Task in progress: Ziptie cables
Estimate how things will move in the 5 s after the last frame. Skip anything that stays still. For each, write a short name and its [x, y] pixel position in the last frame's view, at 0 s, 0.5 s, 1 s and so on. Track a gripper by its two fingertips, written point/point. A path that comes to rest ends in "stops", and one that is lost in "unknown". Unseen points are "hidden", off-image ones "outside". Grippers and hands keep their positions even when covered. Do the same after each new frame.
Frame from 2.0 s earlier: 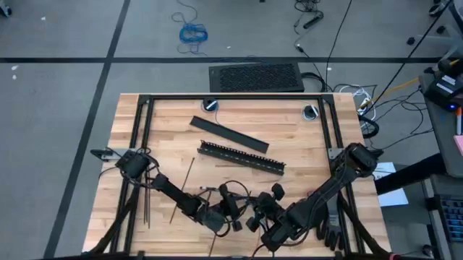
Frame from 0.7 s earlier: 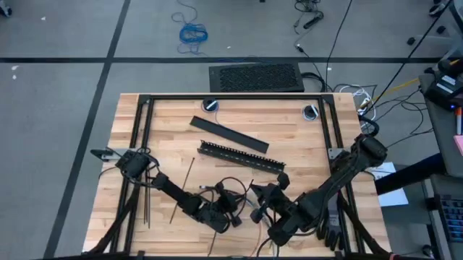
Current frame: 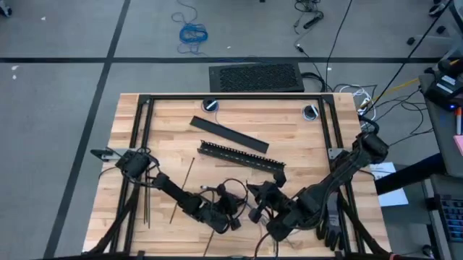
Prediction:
black zip tie: [245, 194] [246, 194] [252, 192] [260, 191] [260, 190] [260, 190] stops
left gripper: [242, 199]/[244, 202] [243, 201]/[244, 204] [245, 200]/[247, 207] [248, 200]/[249, 210] [246, 198]/[248, 209] [243, 196]/[246, 207] [242, 196]/[245, 206] [242, 196]/[245, 206] [242, 196]/[245, 204] [242, 197]/[244, 202] [243, 196]/[244, 200]
right gripper: [247, 184]/[246, 186] [247, 180]/[247, 184] [250, 194]/[249, 198] [253, 209]/[252, 214] [256, 209]/[255, 214] [259, 206]/[257, 213] [255, 199]/[252, 206] [253, 198]/[250, 206] [253, 198]/[251, 205] [253, 198]/[251, 204] [253, 197]/[252, 202]

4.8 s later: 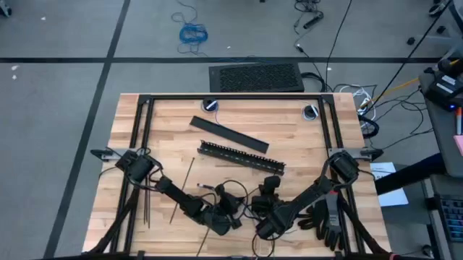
multicolored cable bundle: [247, 212] [248, 209] [249, 210] [252, 215] [254, 216] [256, 214] [259, 206] [257, 206] stops
black zip tie: [211, 225] [208, 219] [212, 221] [221, 228] [221, 228] [228, 226] [221, 214] [219, 216] [219, 219] stops
black zip tie: [258, 189] [257, 186] [257, 188] [261, 194] [265, 196] [268, 195] [264, 194] [258, 202] [252, 210] [244, 213] [239, 214]
left gripper: [242, 197]/[244, 201] [243, 195]/[245, 199] [245, 196]/[246, 200] [249, 202]/[251, 209] [252, 205]/[253, 212] [251, 200]/[253, 207] [246, 191]/[247, 197] [240, 192]/[242, 198] [232, 191]/[235, 197] [227, 186]/[230, 191] [224, 188]/[227, 192]
right gripper: [253, 198]/[252, 203] [253, 196]/[252, 200] [255, 197]/[253, 201] [264, 190]/[262, 194] [269, 192]/[267, 195] [273, 186]/[271, 189] [259, 193]/[257, 196] [256, 206]/[254, 209] [253, 218]/[251, 221] [247, 231]/[245, 234] [253, 251]/[250, 252]

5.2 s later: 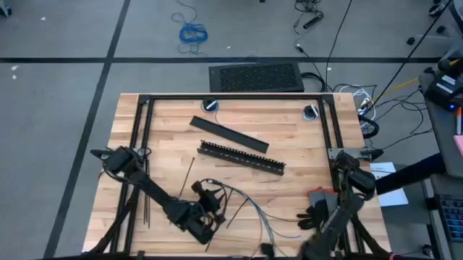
multicolored cable bundle: [255, 208] [255, 208] [255, 209] [255, 211] [259, 215] [260, 216] [258, 216] [256, 217] [255, 214] [254, 208] [252, 190]
black zip tie: [218, 220] [218, 220] [220, 222] [223, 225] [229, 228] [230, 229] [227, 229] [224, 229] [224, 230] [224, 226] [220, 209]
black zip tie: [237, 213] [234, 214] [235, 223] [237, 231] [241, 232] [241, 232] [239, 232] [237, 232] [238, 232] [237, 228] [229, 211]
thin green wire: [265, 225] [265, 225] [265, 226] [266, 227] [270, 230] [271, 231] [270, 231] [269, 231] [269, 230] [270, 224] [271, 208]
left gripper: [221, 188]/[225, 194] [213, 194]/[217, 200] [214, 194]/[218, 200] [216, 194]/[219, 200] [222, 191]/[222, 199] [224, 192]/[223, 199] [223, 195]/[221, 201] [221, 197]/[220, 203] [220, 198]/[219, 203] [218, 194]/[218, 198] [216, 174]/[216, 178]
right gripper: [258, 259]/[255, 259] [260, 217]/[254, 222] [247, 215]/[242, 220] [241, 215]/[237, 221] [261, 228]/[257, 236] [265, 221]/[261, 230] [258, 215]/[254, 223] [249, 210]/[246, 217] [254, 209]/[250, 214] [263, 206]/[260, 210] [272, 198]/[269, 203]

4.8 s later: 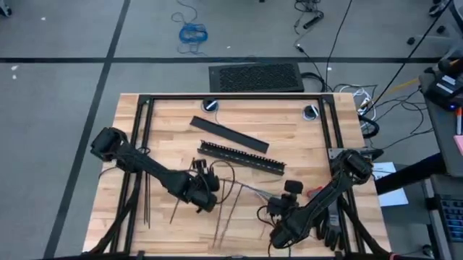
multicolored cable bundle: [252, 194] [252, 185] [251, 181] [250, 179] [250, 176] [250, 175] [250, 175] [250, 175] [250, 175] [253, 174] [257, 172]
black zip tie: [219, 214] [222, 201] [224, 192] [221, 187] [218, 182] [217, 182] [216, 181] [218, 182] [218, 182] [223, 182] [230, 183]
black zip tie: [231, 216] [227, 204] [225, 195] [221, 192] [218, 189] [219, 187] [220, 185] [219, 186] [220, 186] [224, 186] [229, 185]
thin green wire: [271, 211] [271, 204] [269, 202] [267, 200] [265, 198] [273, 198] [288, 196] [308, 176] [307, 162] stops
left gripper: [215, 178]/[215, 182] [218, 168]/[218, 172] [222, 165]/[222, 169] [221, 162]/[221, 166] [220, 160]/[220, 163] [220, 160]/[220, 163] [220, 160]/[220, 163] [220, 160]/[220, 163] [220, 160]/[220, 163] [223, 158]/[223, 162] [227, 155]/[227, 159]
right gripper: [272, 199]/[269, 203] [273, 196]/[269, 203] [273, 177]/[265, 186] [270, 177]/[263, 185] [266, 178]/[260, 183] [275, 177]/[271, 181] [290, 173]/[287, 176] [309, 157]/[306, 160] [304, 160]/[297, 168] [274, 174]/[267, 181] [259, 177]/[250, 183]

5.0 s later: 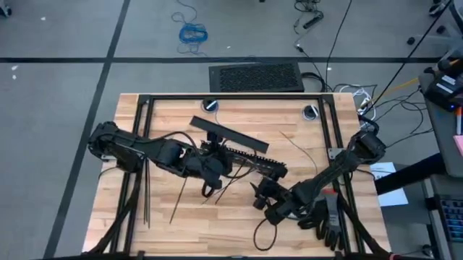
multicolored cable bundle: [257, 172] [258, 169] [260, 166] [261, 163] [261, 158] [260, 161] [259, 163] [259, 165] [261, 167] [259, 168] [255, 169]
black slotted cable duct: [241, 157] [241, 157] [241, 157] [241, 157] [241, 157] [241, 158] [241, 160] [241, 162] [240, 165] [239, 167] [236, 168]
black zip tie: [230, 183] [228, 180] [225, 178] [224, 178] [223, 178] [221, 181] [220, 181] [222, 181] [213, 187] [226, 195] [229, 192]
black zip tie: [229, 185] [231, 183] [233, 182] [240, 182] [242, 181] [236, 188] [235, 181] [242, 180] [251, 185] [252, 187] [251, 177]
left gripper: [227, 155]/[227, 159] [226, 154]/[226, 157] [225, 152]/[225, 156] [226, 150]/[226, 153] [225, 148]/[225, 152] [224, 151]/[224, 155] [223, 152]/[223, 156] [223, 155]/[223, 159] [225, 161]/[225, 165] [223, 163]/[223, 167] [218, 166]/[218, 169]
right gripper: [259, 177]/[250, 183] [264, 173]/[258, 178] [269, 169]/[265, 173] [275, 162]/[272, 165] [274, 155]/[272, 159] [271, 160]/[269, 163] [271, 162]/[269, 165] [273, 163]/[271, 167] stops

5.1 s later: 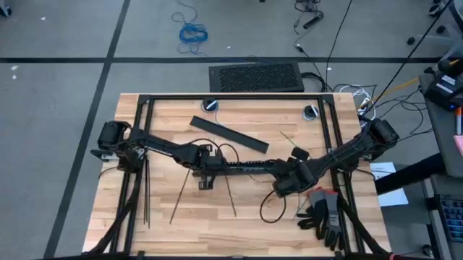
multicolored cable bundle: [254, 170] [250, 172] [247, 172] [245, 172] [242, 172] [242, 172] [242, 172] [242, 172] [239, 171] [238, 172] [238, 178]
black slotted cable duct: [236, 168] [233, 171] [231, 172] [228, 173] [227, 174] [227, 174] [227, 174] [226, 173] [222, 171] [221, 171] [220, 175]
black zip tie: [229, 191] [219, 181] [218, 184] [220, 193] [219, 191] [219, 191] [220, 190] [219, 189] [214, 187] [211, 186] [208, 190]
black zip tie: [251, 175] [240, 184] [236, 186] [232, 183] [234, 188] [233, 186] [233, 186] [233, 185] [228, 184] [225, 183] [222, 190]
black zip tie: [182, 191] [182, 191] [182, 191] [182, 191] [181, 190] [178, 188] [173, 178] [168, 170] [163, 167] stops
left gripper: [217, 166]/[217, 170] [213, 169]/[213, 172] [208, 171]/[208, 176] [200, 174]/[200, 181] [187, 183]/[192, 191] [174, 180]/[179, 185] [179, 171]/[183, 176] [182, 163]/[186, 168] [176, 157]/[180, 161] [188, 159]/[190, 166] [200, 170]/[200, 179]
right gripper: [275, 163]/[273, 167] [275, 163]/[273, 167] [274, 164]/[271, 169] [268, 162]/[264, 171] [254, 152]/[251, 168] [259, 155]/[255, 168] [256, 155]/[253, 166] [253, 155]/[250, 165] [253, 156]/[250, 166] [248, 159]/[246, 169] [245, 168]/[243, 177]

